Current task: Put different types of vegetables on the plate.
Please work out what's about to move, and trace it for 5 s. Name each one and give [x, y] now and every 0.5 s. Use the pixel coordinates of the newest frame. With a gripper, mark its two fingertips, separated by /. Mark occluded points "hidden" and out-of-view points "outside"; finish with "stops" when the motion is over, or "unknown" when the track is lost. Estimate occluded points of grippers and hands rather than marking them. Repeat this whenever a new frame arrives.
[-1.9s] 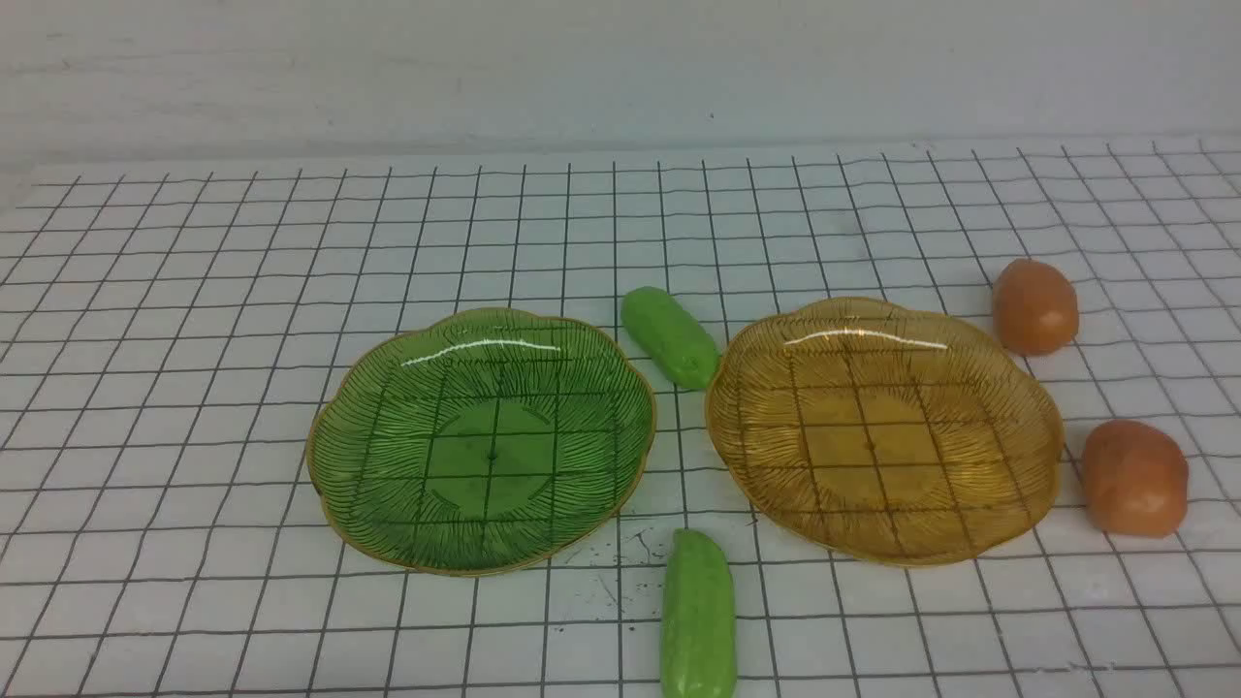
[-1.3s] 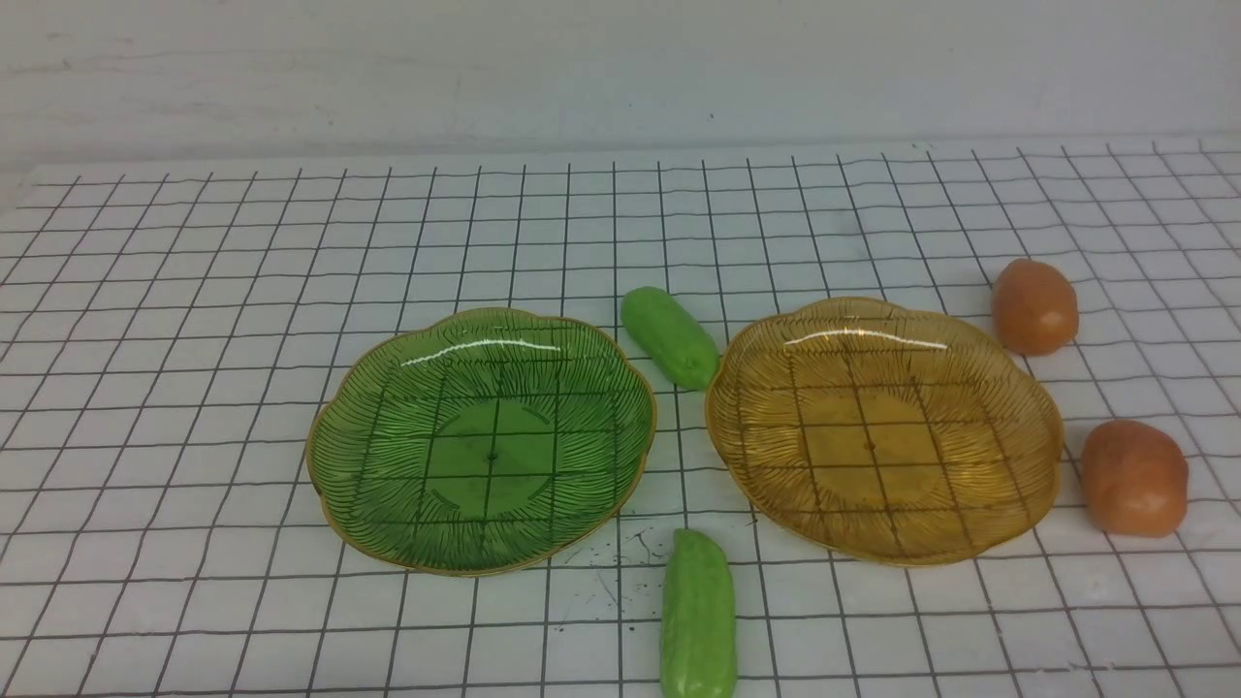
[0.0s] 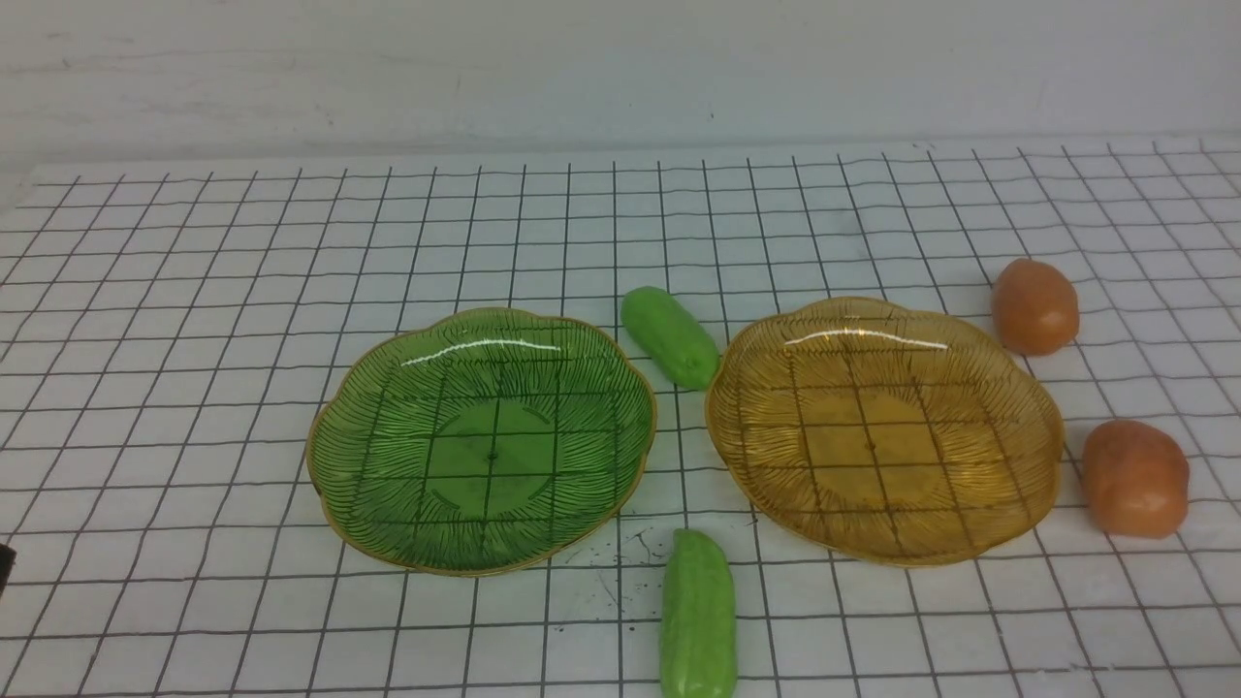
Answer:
green cucumber: [698, 618] [698, 618] [698, 618] [698, 618] [695, 620] [664, 618] [578, 564] [493, 511] [448, 474] [462, 462] [465, 459]
brown potato: [1134, 477] [1134, 477] [1134, 477] [1134, 477] [1134, 477] [1135, 477] [1136, 478] [1137, 478] [1118, 430] [1069, 308] [938, 380]
robot's left gripper: outside [162, 564]/[162, 564] [414, 607]/[414, 607] [656, 636]/[663, 640] [667, 605]/[768, 655] [674, 645]/[732, 674] [491, 429]/[550, 446] [423, 425]/[477, 437] [414, 404]/[506, 420] [608, 202]/[610, 202] [631, 293]/[694, 291]
robot's right gripper: outside outside [1208, 592]/[1208, 592] [1226, 606]/[1226, 606] [1227, 609]/[1228, 609] outside outside [1128, 418]/[1238, 446] [1109, 470]/[1203, 490] [1089, 261]/[1173, 282] [897, 367]/[970, 370]

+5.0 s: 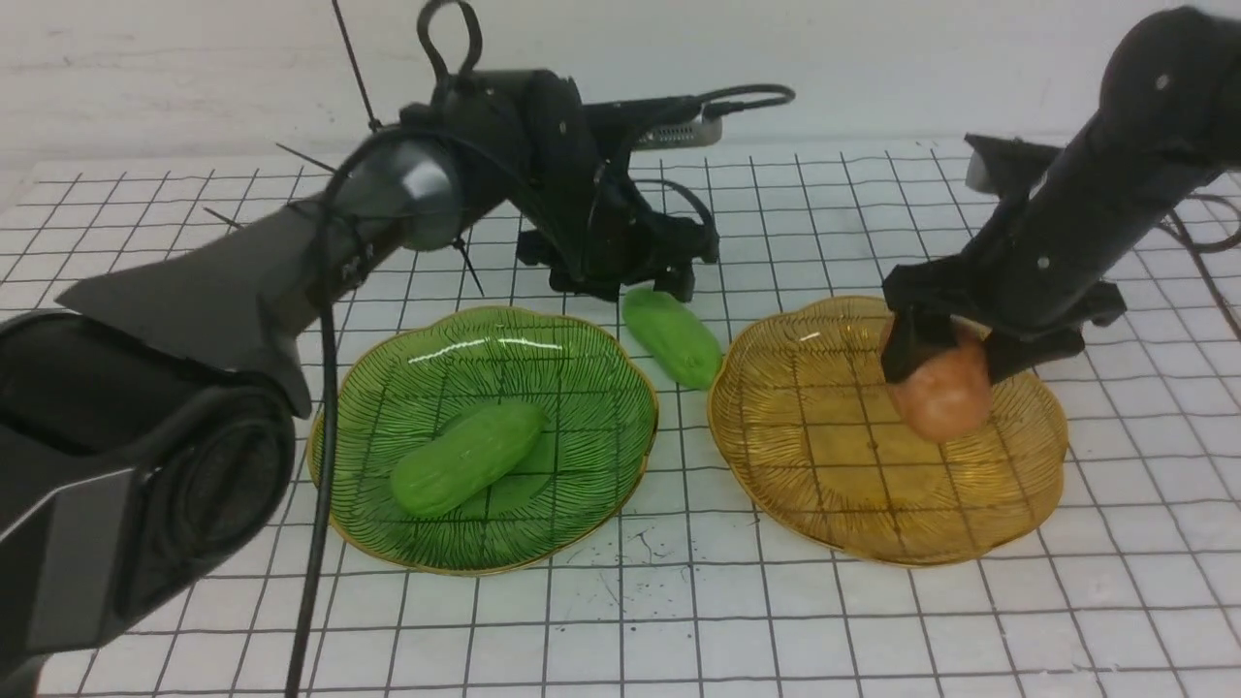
green cucumber: [671, 337] [671, 337] [669, 329] [696, 252] [493, 239] [401, 324] [409, 378] [413, 411] stops
brown potato: [938, 380] [968, 394] [985, 419] [966, 419] stops
brown potato: hidden hidden hidden [1039, 306] [1039, 306] [1039, 306] [1044, 249] [972, 266] [847, 401] [815, 469] [820, 458]
robot's left gripper: [631, 293]/[694, 291] [639, 322]/[710, 318] [661, 332]/[703, 328] [684, 251]/[729, 251] [479, 234]/[526, 241] [378, 315]/[427, 330] [383, 360]/[444, 379] [379, 299]/[415, 306] [232, 282]/[232, 282] [60, 401]/[60, 401] outside
robot's right gripper: [897, 367]/[970, 370] [919, 382]/[1001, 382] [924, 392]/[1007, 391] [961, 330]/[1047, 317] [1060, 209]/[1149, 214] [1011, 272]/[1086, 278] [1013, 283]/[1080, 289] [901, 235]/[970, 241] [800, 345]/[882, 340] [934, 65]/[992, 61] outside

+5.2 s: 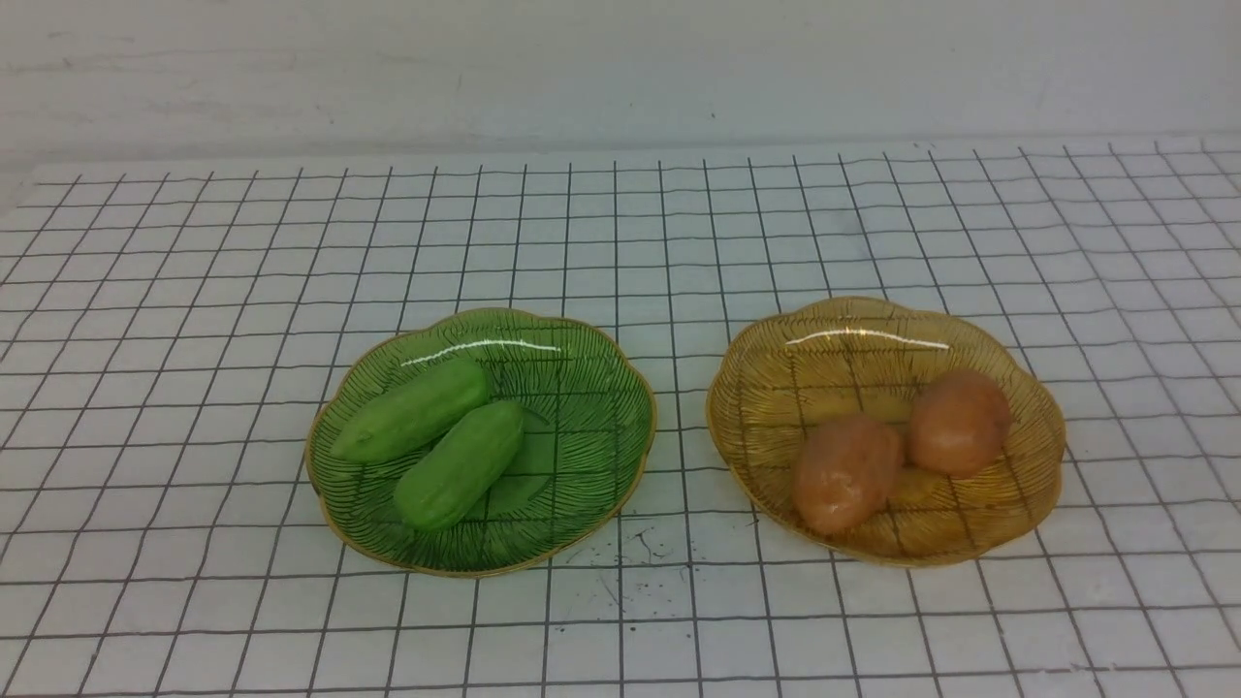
brown potato: [845, 473] [812, 461] [824, 465] stops

